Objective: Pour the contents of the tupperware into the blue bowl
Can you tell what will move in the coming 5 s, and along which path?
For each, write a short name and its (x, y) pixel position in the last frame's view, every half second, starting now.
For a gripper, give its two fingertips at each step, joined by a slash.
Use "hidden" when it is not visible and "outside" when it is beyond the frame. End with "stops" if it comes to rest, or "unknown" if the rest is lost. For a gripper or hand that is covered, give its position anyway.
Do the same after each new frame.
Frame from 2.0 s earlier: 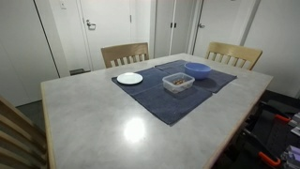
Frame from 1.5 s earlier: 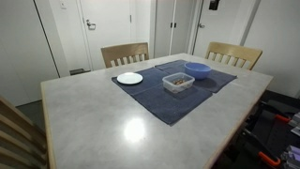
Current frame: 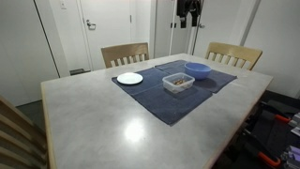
black robot gripper: (183, 28)/(194, 26) (176, 41)/(188, 40) (170, 55)/(183, 54) (167, 64)/(180, 62) (166, 70)/(178, 67) (162, 76)/(177, 72) (160, 80)/(176, 76) (160, 85)/(175, 81) (161, 87)/(175, 83) (162, 89)/(173, 85) (164, 90)/(171, 86)

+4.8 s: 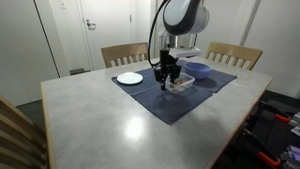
clear plastic tupperware: (179, 83) (178, 83) (178, 83) (181, 79) (183, 73) (184, 65) (190, 57) (193, 55) (191, 55) (190, 53) (189, 52)
small brown food pieces: (179, 82) (178, 82) (178, 82) (181, 78) (183, 73) (184, 65) (189, 59) (192, 57) (190, 57) (189, 56) (189, 55)
black robot gripper: (163, 90)/(172, 86) (166, 89)/(171, 87) (168, 88)/(170, 87) (172, 85)/(174, 84) (175, 79)/(176, 78) (177, 70)/(179, 69) (183, 61)/(185, 60) (187, 59)/(189, 58) (186, 58)/(188, 58) (186, 57)/(187, 57) (185, 55)/(187, 55)

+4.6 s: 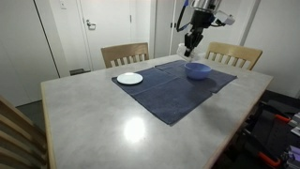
clear plastic tupperware: (190, 53) (189, 52) (189, 51) (189, 50) (189, 50) (189, 50) (189, 50) (189, 50) (189, 49) (188, 48) (190, 47)
black robot gripper: (186, 56)/(187, 56) (185, 55)/(187, 55) (185, 54)/(186, 54) (185, 53)/(186, 53) (185, 53)/(186, 53) (185, 53)/(186, 53) (185, 53)/(186, 53) (185, 53)/(186, 53) (185, 52)/(186, 52) (185, 50)/(186, 50) (186, 46)/(188, 46)

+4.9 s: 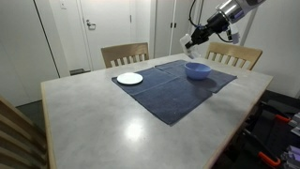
clear plastic tupperware: (190, 47) (190, 45) (192, 46) (193, 47) (195, 48) (196, 48) (198, 48) (199, 48) (200, 47) (201, 46) (202, 44)
small brown food pieces: (189, 51) (189, 49) (190, 51) (191, 52) (193, 53) (194, 54) (195, 54) (197, 58) (197, 57) stops
black robot gripper: (186, 46)/(187, 47) (188, 43)/(189, 43) (189, 42)/(191, 43) (190, 42)/(192, 43) (192, 43)/(193, 43) (194, 43)/(195, 44) (195, 42)/(197, 42) (196, 41)/(198, 42) (197, 41)/(199, 41) (199, 39)/(200, 39) (201, 37)/(202, 37)

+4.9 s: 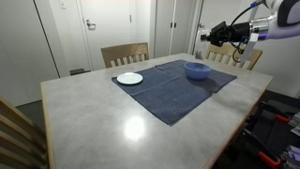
small brown food pieces: (198, 55) (198, 55) (198, 54) (198, 53) (198, 52) (198, 52) (197, 54) (197, 56) (197, 60) (198, 67) (198, 70)
black robot gripper: (201, 37)/(202, 38) (201, 35)/(202, 36) (202, 34)/(203, 34) (203, 32)/(204, 33) (204, 31)/(205, 32) (204, 30)/(206, 31) (204, 32)/(205, 33) (203, 34)/(205, 35) (203, 36)/(204, 37) (202, 37)/(203, 38) (200, 39)/(202, 40)

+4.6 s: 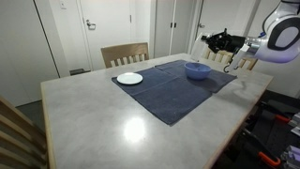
clear plastic tupperware: (200, 47) (199, 49) (197, 50) (196, 51) (194, 50) (191, 49) (186, 50) (181, 56) (177, 62) (169, 78) (169, 80)
black robot gripper: (202, 38)/(203, 38) (200, 39)/(201, 40) (198, 41)/(200, 42) (196, 43)/(197, 43) (192, 42)/(194, 43) (187, 43)/(189, 43) (181, 45)/(183, 45) (174, 51)/(175, 52) (167, 60)/(169, 61) (159, 82)/(160, 82) (159, 86)/(160, 86)

